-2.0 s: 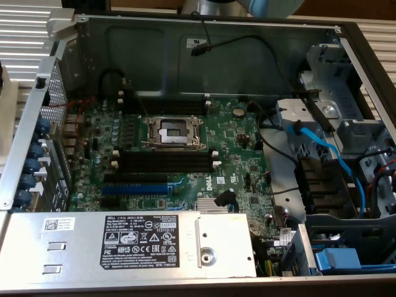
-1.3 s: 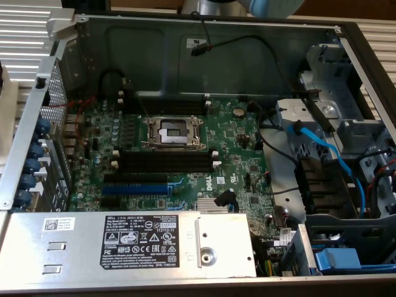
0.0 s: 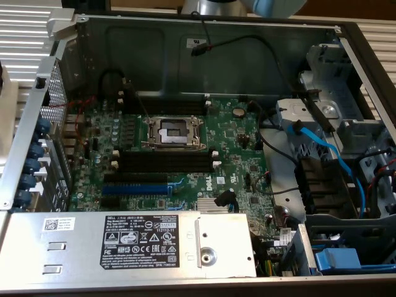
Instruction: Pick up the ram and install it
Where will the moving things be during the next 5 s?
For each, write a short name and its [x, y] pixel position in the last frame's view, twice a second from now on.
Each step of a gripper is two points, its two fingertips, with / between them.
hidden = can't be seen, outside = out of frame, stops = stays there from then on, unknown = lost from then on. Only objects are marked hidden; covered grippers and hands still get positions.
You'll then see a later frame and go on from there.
green RAM stick: hidden hidden hidden hidden hidden hidden hidden [23, 16] [26, 16] [30, 16] [35, 16]
gripper: outside outside outside outside outside outside outside outside outside [2, 15]/[1, 16] [8, 15]/[8, 16]

